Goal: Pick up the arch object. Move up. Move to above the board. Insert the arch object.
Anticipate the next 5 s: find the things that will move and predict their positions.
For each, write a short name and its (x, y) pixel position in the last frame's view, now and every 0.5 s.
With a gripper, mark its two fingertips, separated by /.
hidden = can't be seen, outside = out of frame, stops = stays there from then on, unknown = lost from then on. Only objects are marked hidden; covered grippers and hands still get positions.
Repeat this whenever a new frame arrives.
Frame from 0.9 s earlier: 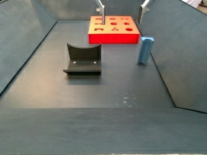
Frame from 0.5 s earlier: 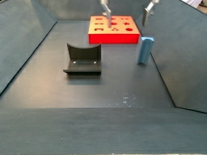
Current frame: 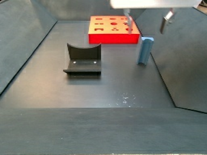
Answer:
blue arch peg: (145, 51) (145, 51) (145, 51) (145, 51) (145, 51) (146, 51) (148, 51) (149, 49) (150, 44) (148, 31) (139, 16)
gripper: (131, 33)/(159, 33) (135, 39)/(160, 40) (138, 46)/(162, 46) (138, 46)/(161, 46) (138, 46)/(161, 46) (138, 46)/(162, 47) (144, 46)/(155, 46) (144, 45)/(155, 45) (145, 40)/(155, 41) (144, 27)/(156, 27) (132, 4)/(145, 5)

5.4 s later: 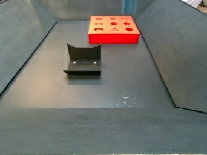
blue arch peg: (130, 5) hidden hidden hidden (110, 1) (106, 4) (101, 13) (98, 17) (98, 20) (98, 25) (98, 29)
gripper: outside outside outside outside outside outside (96, 8)/(104, 8) (93, 13)/(101, 13) (96, 14)/(104, 13) (94, 16)/(102, 15) (93, 25)/(101, 24)

